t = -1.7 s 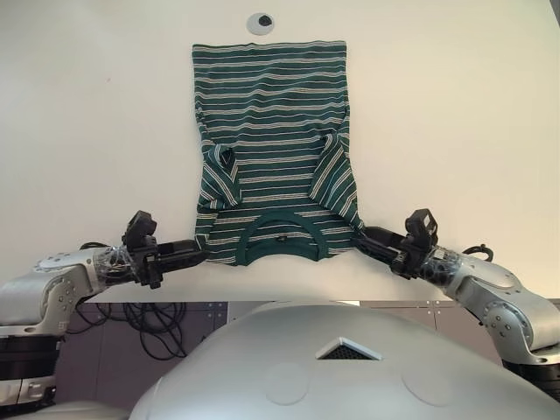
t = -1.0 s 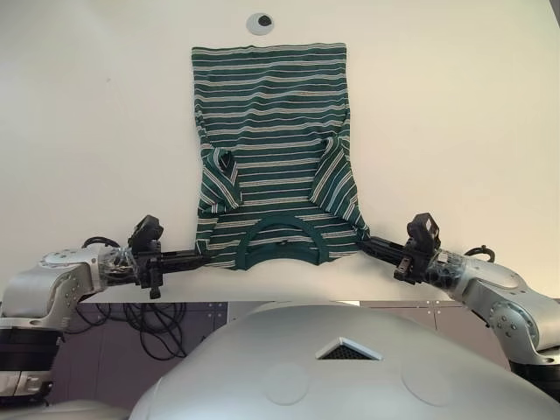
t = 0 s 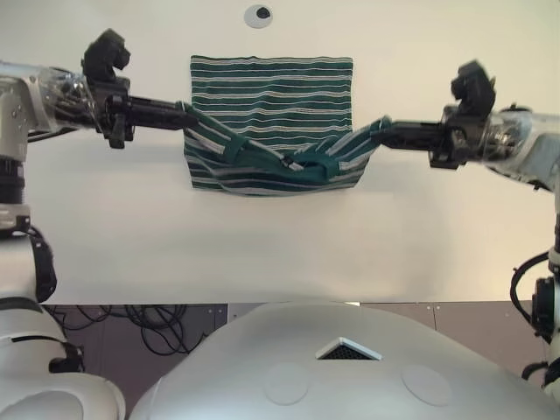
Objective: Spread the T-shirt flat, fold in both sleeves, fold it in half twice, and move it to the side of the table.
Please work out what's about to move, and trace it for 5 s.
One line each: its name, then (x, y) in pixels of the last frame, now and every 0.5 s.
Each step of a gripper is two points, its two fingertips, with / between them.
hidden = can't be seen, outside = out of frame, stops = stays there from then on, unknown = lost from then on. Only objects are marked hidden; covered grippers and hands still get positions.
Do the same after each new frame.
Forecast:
green striped T-shirt: (274, 129) (271, 115) (269, 107) (269, 106) (269, 104) (269, 104) (269, 104) (268, 116) (263, 142) (253, 156) (249, 162)
left gripper: (198, 117)/(197, 122) (201, 70)/(201, 74) (205, 47)/(205, 52) (199, 49)/(202, 54) (221, 50)/(232, 62) (306, 81)/(327, 111) (330, 112)/(348, 137) (333, 161)/(341, 183) (292, 171)/(291, 198) (246, 73)/(261, 110) (229, 46)/(245, 80)
right gripper: (372, 133)/(372, 137) (354, 77)/(354, 82) (342, 46)/(341, 51) (347, 44)/(344, 48) (375, 35)/(367, 38) (419, 32)/(405, 36) (406, 38)/(393, 42) (403, 42)/(390, 46) (407, 45)/(395, 49) (396, 56)/(383, 60) (387, 62)/(374, 66)

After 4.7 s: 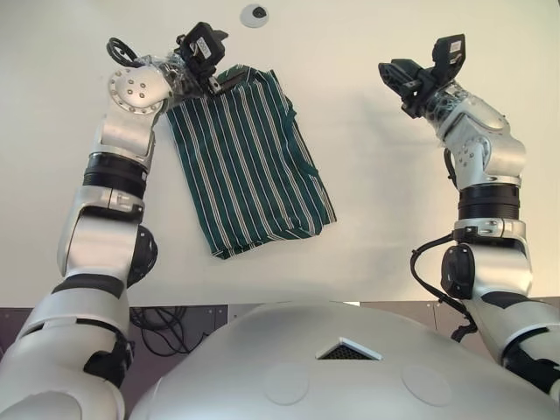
left gripper: (228, 34)/(248, 75) (229, 53)/(243, 83) (229, 72)/(238, 91) (234, 83)/(238, 92) (242, 81)/(245, 86) (239, 86)/(243, 91) (239, 84)/(245, 91) (241, 76)/(250, 88) (242, 70)/(253, 87) (240, 80)/(250, 92) (253, 84)/(256, 88)
right gripper: (391, 60)/(379, 64) (384, 63)/(371, 67) (376, 66)/(364, 70) (371, 70)/(358, 75) (367, 77)/(355, 82) (362, 84)/(350, 90) (357, 90)/(345, 96) (351, 93)/(339, 99) (345, 96)/(334, 102) (341, 98)/(331, 105) (339, 101)/(328, 107)

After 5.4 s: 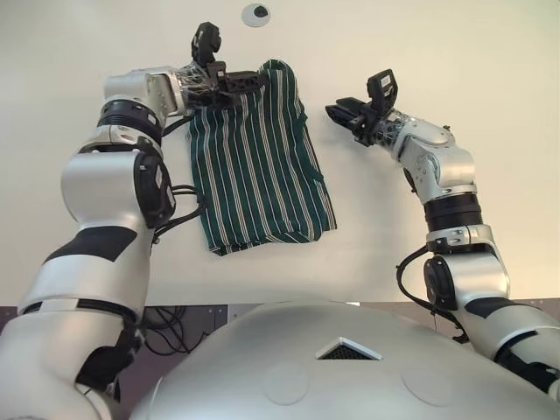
left gripper: (265, 75)/(267, 81) (240, 63)/(248, 67) (197, 54)/(221, 87) (183, 46)/(219, 85) (170, 26)/(214, 64) (168, 96)/(198, 117) (182, 224)/(187, 227) (197, 222)/(201, 226) (213, 220)/(215, 224) (217, 224)/(218, 228) (215, 232)/(216, 235)
right gripper: (336, 101)/(326, 107) (331, 92)/(319, 98) (312, 79)/(302, 88) (302, 104)/(294, 117) (323, 109)/(315, 120) (355, 148)/(345, 155) (357, 214)/(349, 217) (339, 211)/(332, 214) (320, 208)/(316, 211) (310, 206)/(307, 209) (317, 207)/(315, 209)

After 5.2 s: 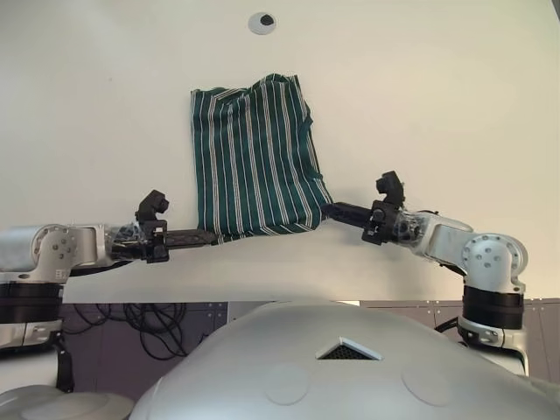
green striped T-shirt: (257, 161) (257, 166) (257, 140) (255, 128) (250, 119) (246, 110) (243, 95) (242, 95) (242, 94) (242, 94) (269, 136)
left gripper: (215, 235)/(216, 239) (217, 232)/(217, 235) (210, 155)/(210, 159) (201, 118)/(202, 121) (201, 103)/(203, 106) (201, 87)/(205, 91) (207, 55)/(211, 60) (198, 37)/(206, 40) (216, 46)/(230, 51) (262, 99)/(284, 108) (300, 163)/(311, 179)
right gripper: (324, 207)/(321, 210) (327, 207)/(325, 211) (319, 133)/(318, 136) (297, 74)/(295, 78) (301, 83)/(298, 89) (305, 92)/(301, 101) (302, 93)/(297, 105) (303, 89)/(298, 101) (328, 78)/(321, 89) (367, 57)/(356, 65) (363, 93)/(353, 102)

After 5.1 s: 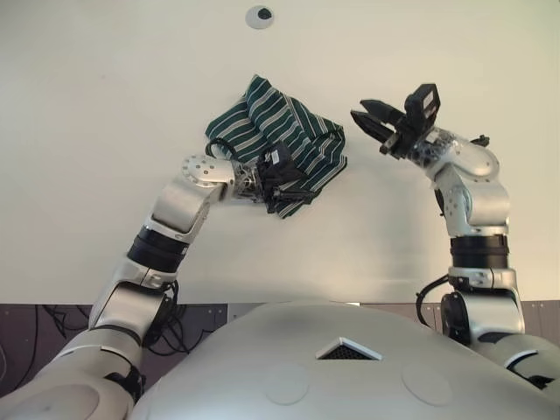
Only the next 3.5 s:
green striped T-shirt: (276, 145) (274, 145) (275, 146) (282, 139) (290, 133) (293, 132) (293, 131) (358, 95)
left gripper: (307, 176)/(316, 194) (305, 181)/(315, 198) (290, 143)/(300, 158) (279, 138)/(291, 153) (268, 134)/(281, 148) (270, 100)/(286, 112) (247, 36)/(267, 42) (237, 24)/(257, 27)
right gripper: (361, 102)/(351, 111) (341, 146)/(333, 158) (329, 154)/(326, 158) (341, 138)/(338, 142) (353, 121)/(349, 126) (348, 102)/(335, 113) (322, 102)/(309, 124) (376, 87)/(363, 100)

